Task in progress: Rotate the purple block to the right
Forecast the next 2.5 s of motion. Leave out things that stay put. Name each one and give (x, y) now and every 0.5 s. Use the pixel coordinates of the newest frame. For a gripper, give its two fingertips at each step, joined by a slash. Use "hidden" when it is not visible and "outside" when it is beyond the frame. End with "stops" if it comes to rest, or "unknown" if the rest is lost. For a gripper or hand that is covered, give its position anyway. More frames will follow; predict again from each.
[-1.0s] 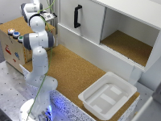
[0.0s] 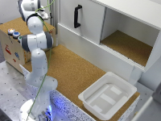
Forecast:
gripper: (39, 24)/(35, 24) (41, 23)/(38, 23) (42, 24)/(39, 24) (42, 26)/(40, 25) stops

